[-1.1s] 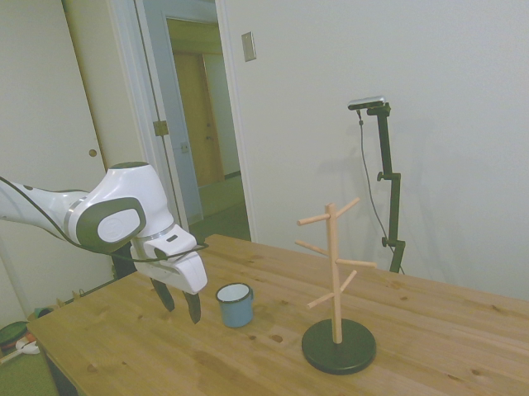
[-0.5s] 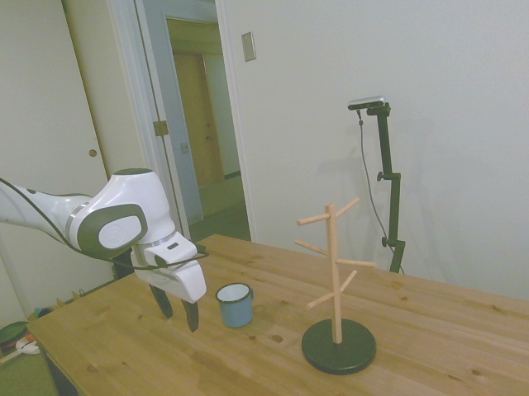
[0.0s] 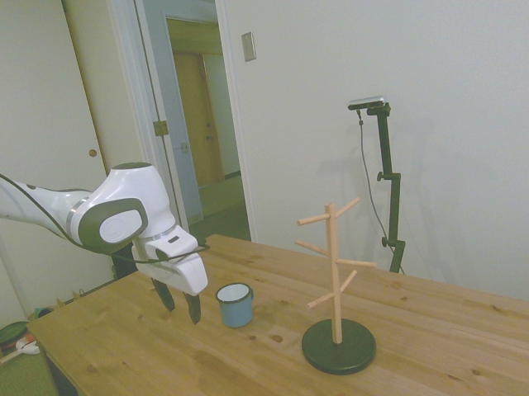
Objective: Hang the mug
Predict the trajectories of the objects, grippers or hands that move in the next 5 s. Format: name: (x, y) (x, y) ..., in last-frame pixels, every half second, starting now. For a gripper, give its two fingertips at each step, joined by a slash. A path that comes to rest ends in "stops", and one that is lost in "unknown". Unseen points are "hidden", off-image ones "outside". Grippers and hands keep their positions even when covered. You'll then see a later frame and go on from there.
blue mug: (236, 305) (236, 305) (236, 305) (236, 305) (236, 305) (236, 305) (236, 305) (231, 304) (228, 305) (226, 297) (226, 273)
gripper: (196, 320)/(173, 308) (204, 293)/(183, 284) (218, 278)/(198, 270) (226, 284)/(207, 275) (230, 293)/(211, 284) (231, 299)/(213, 290) (229, 304)/(210, 295) (224, 304)/(214, 299) (220, 305)/(217, 304) (216, 303)/(216, 303) (218, 275)/(218, 275)

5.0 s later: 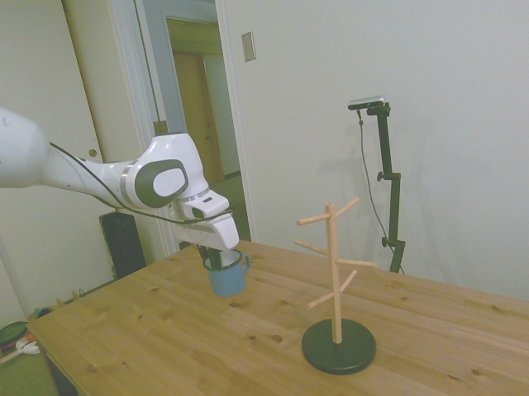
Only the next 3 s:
blue mug: (226, 273) (246, 255) (268, 246) (278, 248) (289, 252) (295, 254) (305, 274)
gripper: (218, 275)/(218, 275) (236, 257)/(236, 257) (258, 247)/(258, 247) (266, 251)/(266, 251) (277, 255)/(277, 255) (282, 256)/(282, 256) (283, 253)/(283, 253)

